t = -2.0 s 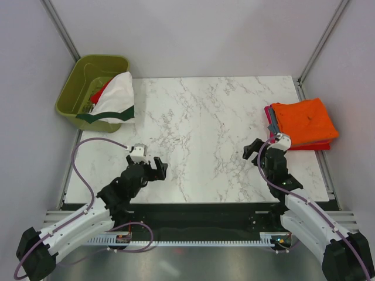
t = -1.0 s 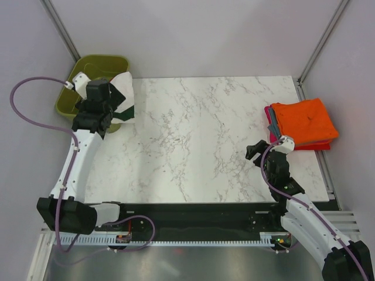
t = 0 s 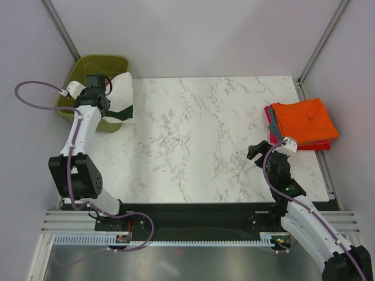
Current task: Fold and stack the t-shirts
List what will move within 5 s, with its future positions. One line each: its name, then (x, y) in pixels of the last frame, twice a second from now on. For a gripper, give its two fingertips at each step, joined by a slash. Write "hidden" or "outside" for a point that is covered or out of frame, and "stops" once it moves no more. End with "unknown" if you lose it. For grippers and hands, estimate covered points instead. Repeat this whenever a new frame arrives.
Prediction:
white and green Charlie Brown t-shirt: (115, 102) (110, 99) (151, 96) (234, 110) (177, 153) (174, 154) (172, 154) (172, 154) (172, 154) (172, 154) (178, 153)
robot's left gripper: (99, 112)/(101, 110) (86, 78)/(86, 77) (171, 50)/(171, 50) (191, 52)/(191, 51) (142, 130)/(143, 130) (134, 135)/(151, 125) (152, 151)/(169, 146) (183, 169)/(201, 173) (198, 170)/(214, 176) (205, 171)/(216, 176) (199, 171)/(199, 171)
robot's right gripper: (250, 147)/(264, 153) (249, 147)/(264, 154) (249, 147)/(264, 154) (252, 145)/(265, 152) (253, 149)/(262, 153) (231, 151)/(247, 155) (227, 150)/(234, 152) (222, 158)/(226, 159) (225, 155)/(225, 155) (228, 154)/(228, 154) (235, 154)/(235, 154)

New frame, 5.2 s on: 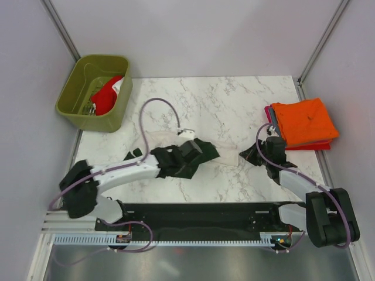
white and green Charlie Brown t-shirt: (180, 153) (174, 152) (165, 150) (167, 155) (171, 159) (171, 158) (170, 151) (168, 150) (171, 149) stops
robot's left gripper: (184, 162)/(184, 162) (144, 145)/(144, 145) (105, 125)/(105, 125) (101, 126)/(101, 126) (108, 136)/(108, 136) (111, 140)/(111, 140) (103, 143)/(103, 143) (86, 144)/(86, 144) (112, 129)/(112, 129) (114, 132)/(114, 132) (114, 135)/(114, 135)
robot's right gripper: (240, 154)/(240, 154) (240, 154)/(246, 157) (229, 151)/(235, 153) (227, 162)/(235, 165) (224, 173)/(233, 175) (222, 157)/(222, 157) (223, 120)/(223, 120) (235, 125)/(235, 125) (230, 120)/(243, 125) (232, 152)/(237, 153) (224, 155)/(231, 156)

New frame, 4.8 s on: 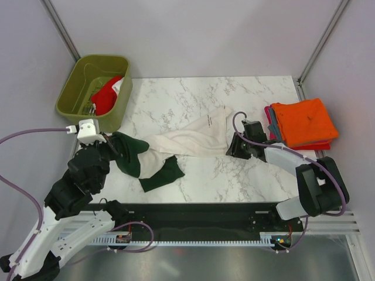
white and green Charlie Brown t-shirt: (172, 149) (172, 148) (172, 147) (184, 129) (173, 123) (161, 142) (201, 167) (204, 166) (203, 141) (200, 129) (200, 131)
robot's left gripper: (116, 134)/(116, 134) (114, 135)/(114, 135) (133, 132)/(133, 132) (118, 72)/(118, 72) (37, 65)/(37, 65) outside (131, 50)/(131, 50) (148, 85)/(148, 85) (155, 55)/(155, 55) (150, 64)/(167, 60) (136, 83)/(154, 75)
robot's right gripper: (226, 154)/(233, 155) (223, 153)/(226, 154) (232, 133)/(232, 133) (262, 78)/(262, 78) (300, 80)/(300, 80) (346, 96)/(346, 96) (288, 94)/(288, 94) (257, 113)/(257, 113) (250, 85)/(250, 85) (249, 83)/(256, 90) (250, 100)/(256, 105)

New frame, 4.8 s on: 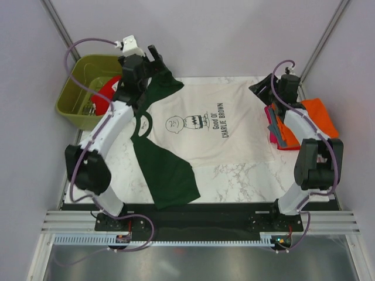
robot's left gripper: (141, 63)/(160, 56) (140, 130)/(157, 123) (142, 154)/(153, 149) (149, 153)/(149, 153) (155, 148)/(155, 148) (156, 133)/(156, 133) (151, 134)/(151, 134) (138, 154)/(147, 147) (135, 173)/(148, 162) (139, 183)/(150, 173) (145, 188)/(154, 181)
robot's right gripper: (251, 88)/(257, 94) (243, 117)/(250, 122) (245, 128)/(248, 130) (240, 134)/(240, 134) (243, 140)/(243, 140) (240, 134)/(240, 134) (241, 133)/(242, 133) (257, 144)/(259, 146) (264, 150)/(269, 154) (266, 152)/(266, 153) (266, 153)/(266, 153)

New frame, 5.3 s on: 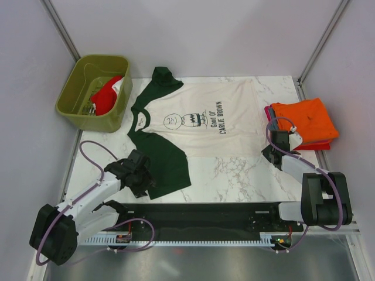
robot's left gripper: (147, 193)/(156, 186) (148, 195)/(154, 191) (150, 196)/(151, 196) (155, 190)/(155, 190) (153, 173)/(153, 173) (146, 168)/(146, 168) (144, 149)/(144, 149) (139, 124)/(139, 124) (140, 143)/(140, 143) (138, 148)/(138, 148) (141, 126)/(141, 126)
robot's right gripper: (266, 153)/(266, 153) (266, 153)/(266, 153) (266, 153)/(266, 153) (267, 155)/(267, 155) (266, 156)/(266, 156) (268, 154)/(268, 154) (268, 143)/(268, 143) (265, 132)/(265, 132) (268, 149)/(268, 149) (270, 161)/(270, 161) (269, 142)/(269, 142)

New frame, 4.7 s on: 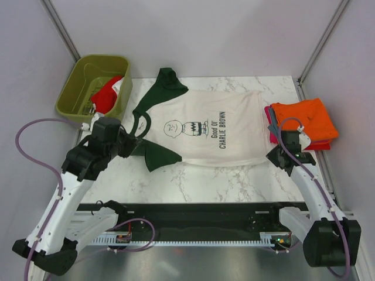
white and green Charlie Brown t-shirt: (199, 125) (197, 121) (196, 117) stops
robot's left gripper: (140, 140)/(140, 140) (137, 116)/(137, 116) (139, 102)/(139, 102) (144, 94)/(144, 94) (146, 92)/(146, 92) (146, 92)/(146, 92) (149, 89)/(149, 89) (147, 92)/(154, 80) (136, 118)/(143, 107) (138, 147)/(145, 136) (136, 149)/(142, 139)
robot's right gripper: (270, 157)/(270, 157) (267, 133)/(267, 133) (265, 126)/(265, 126) (268, 126)/(268, 126) (266, 123)/(266, 123) (265, 121)/(265, 121) (263, 119)/(264, 119) (261, 110)/(267, 116) (257, 128)/(262, 132) (256, 141)/(259, 146) (260, 143)/(260, 143)

